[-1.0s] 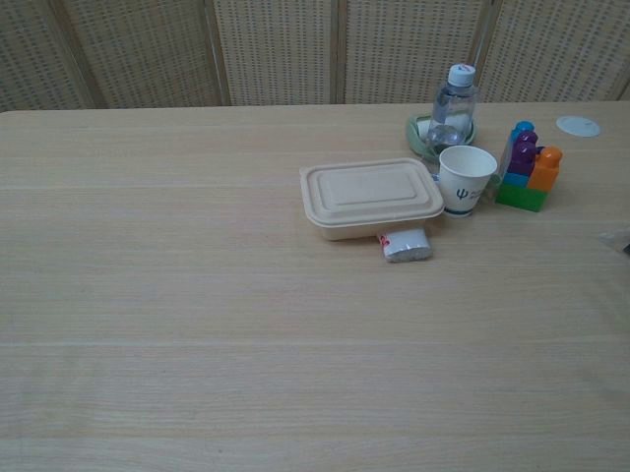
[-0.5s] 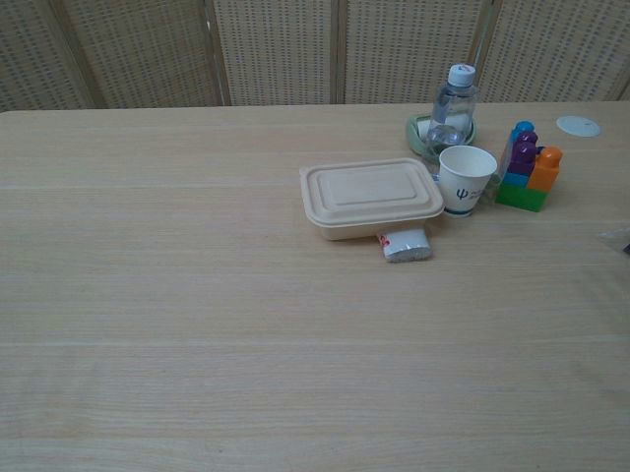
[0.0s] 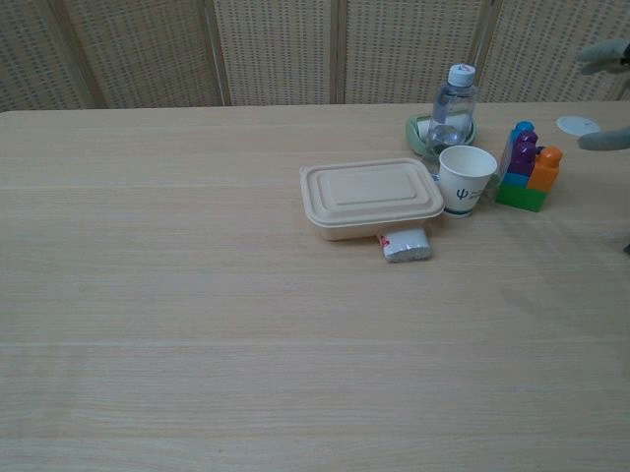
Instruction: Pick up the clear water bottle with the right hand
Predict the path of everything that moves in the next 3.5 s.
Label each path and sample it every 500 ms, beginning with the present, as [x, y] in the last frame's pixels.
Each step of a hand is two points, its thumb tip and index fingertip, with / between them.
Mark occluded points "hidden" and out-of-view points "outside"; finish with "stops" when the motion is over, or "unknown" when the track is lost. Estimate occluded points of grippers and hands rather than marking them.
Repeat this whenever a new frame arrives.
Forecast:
clear water bottle: [449, 127] [449, 127] [449, 127] [449, 127] [448, 129] [447, 133] [453, 94] [457, 3]
right robot hand: [580, 143]/[577, 57] [518, 128]/[523, 64] [467, 102]/[482, 48] [439, 111]/[456, 53] [433, 119]/[447, 64] [424, 119]/[437, 94] [432, 77]/[444, 49] outside

